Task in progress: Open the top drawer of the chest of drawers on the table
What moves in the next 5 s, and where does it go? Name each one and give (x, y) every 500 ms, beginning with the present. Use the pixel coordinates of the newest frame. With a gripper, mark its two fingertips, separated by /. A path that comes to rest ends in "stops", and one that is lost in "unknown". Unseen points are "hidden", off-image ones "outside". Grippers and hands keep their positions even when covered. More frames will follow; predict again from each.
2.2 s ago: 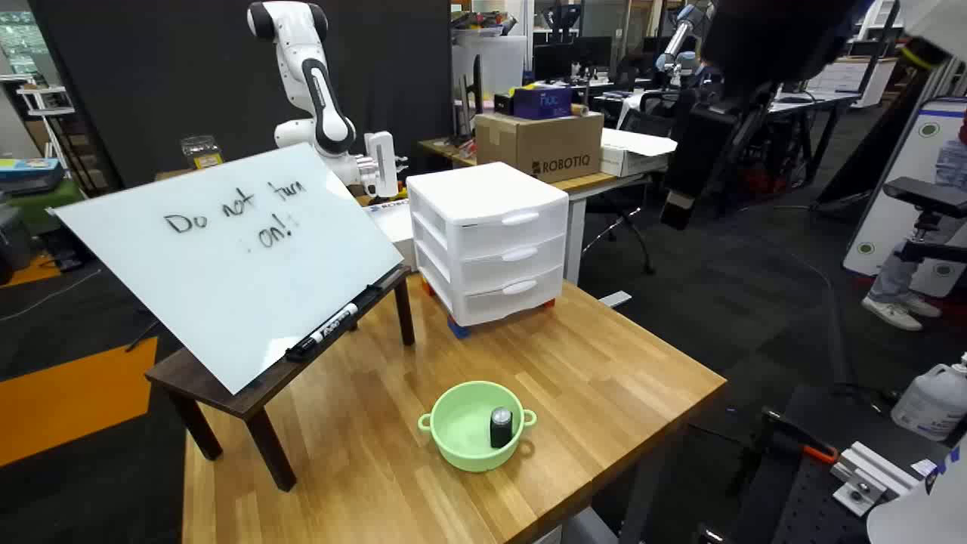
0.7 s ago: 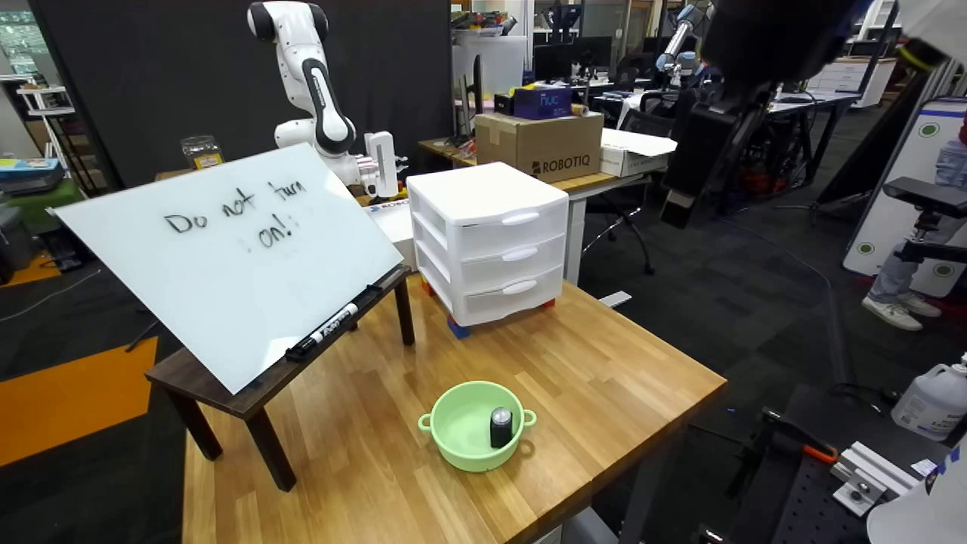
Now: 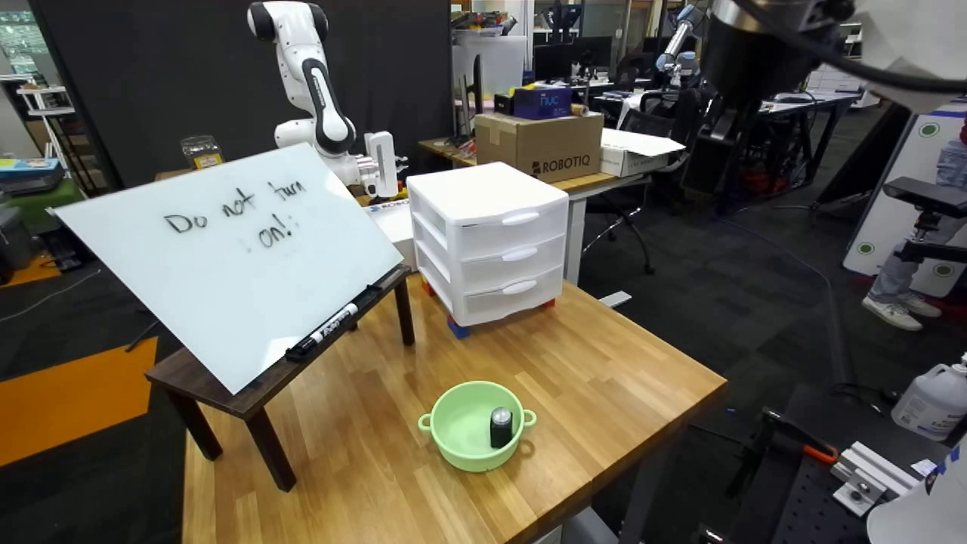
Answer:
gripper: (726, 129)/(696, 193) (727, 122)/(698, 188) (715, 119)/(699, 191) (687, 80)/(681, 155) (684, 81)/(680, 157) (653, 101)/(664, 176) (639, 104)/(655, 177) (620, 108)/(639, 179) (574, 113)/(602, 175) (564, 132)/(604, 186) (564, 132)/(604, 185)

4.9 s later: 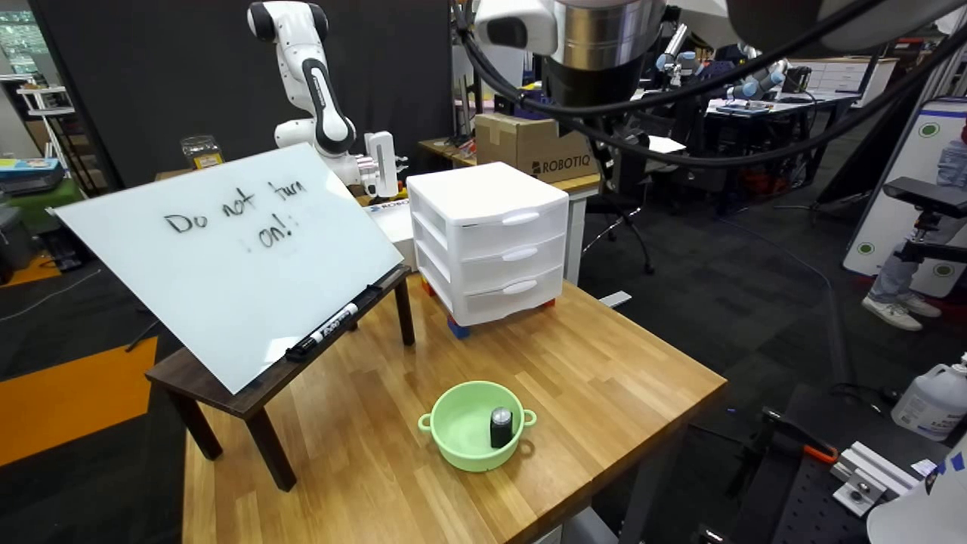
gripper: (564, 132)/(604, 185) (558, 124)/(599, 179) (539, 77)/(580, 140) (540, 79)/(581, 141) (536, 89)/(573, 143) (538, 110)/(574, 153) (536, 110)/(573, 153) (519, 120)/(556, 163) (506, 140)/(540, 180) (504, 144)/(537, 183) (489, 139)/(525, 180)

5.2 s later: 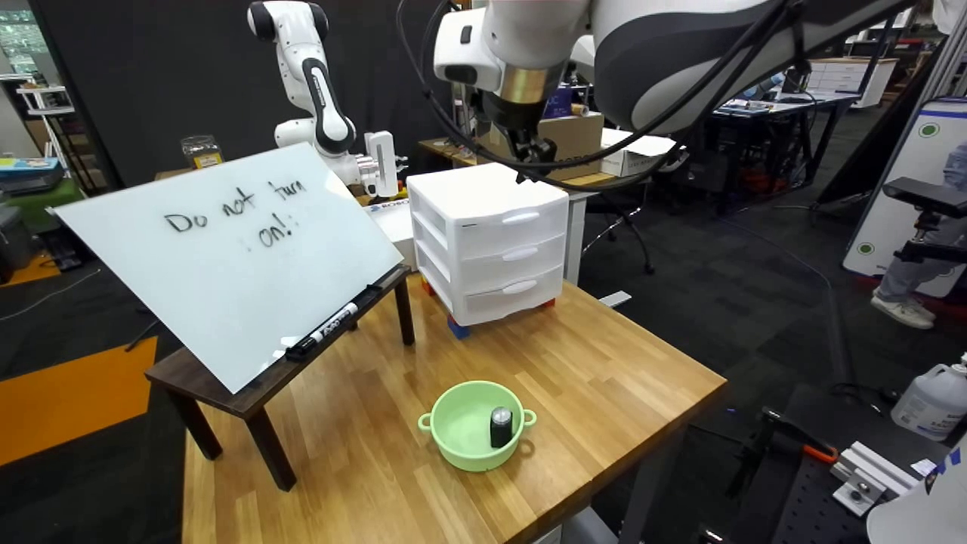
gripper: (482, 133)/(519, 176) (481, 130)/(519, 173) (481, 130)/(518, 173) (479, 129)/(516, 172) (493, 120)/(522, 162) (505, 175)/(532, 211) (507, 179)/(532, 215) (509, 180)/(533, 218) (519, 198)/(543, 237) (524, 208)/(547, 246) (523, 208)/(546, 247)

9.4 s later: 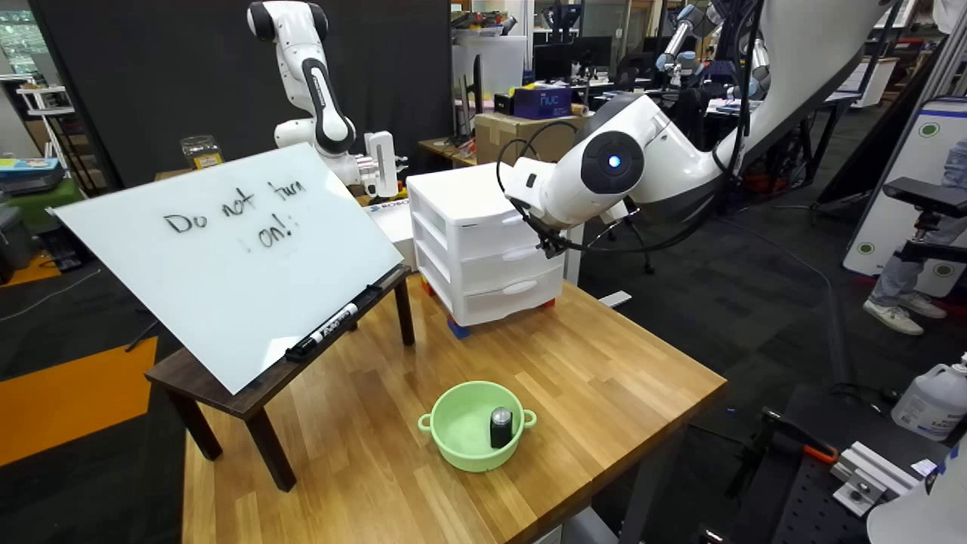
gripper: (521, 205)/(540, 245) (521, 205)/(540, 245) (521, 205)/(540, 245) (522, 205)/(540, 245) (523, 206)/(541, 246) (523, 206)/(541, 246) (523, 202)/(537, 237) (525, 205)/(531, 222) stops

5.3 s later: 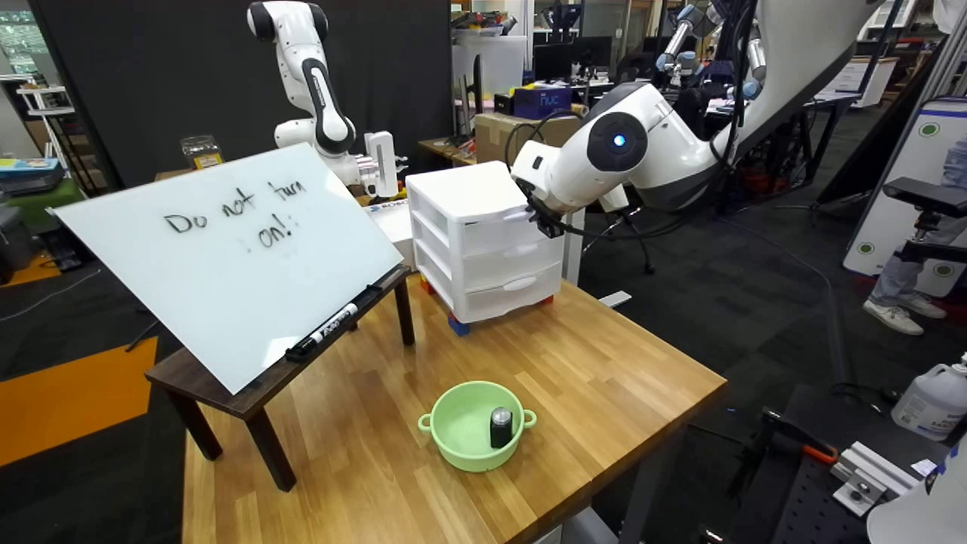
white plastic top drawer: (486, 209) (489, 213) (496, 221) (500, 229) (503, 237) (506, 239) (508, 241) (511, 245) stops
gripper: (529, 211)/(532, 219) (532, 214)/(536, 222) (543, 225)/(546, 234) (552, 243)/(556, 252) (560, 248)/(563, 257) (564, 247)/(568, 257) (566, 251)/(569, 260) (571, 255)/(574, 265) (574, 256)/(578, 266) (572, 254)/(584, 286) (571, 248)/(587, 292)

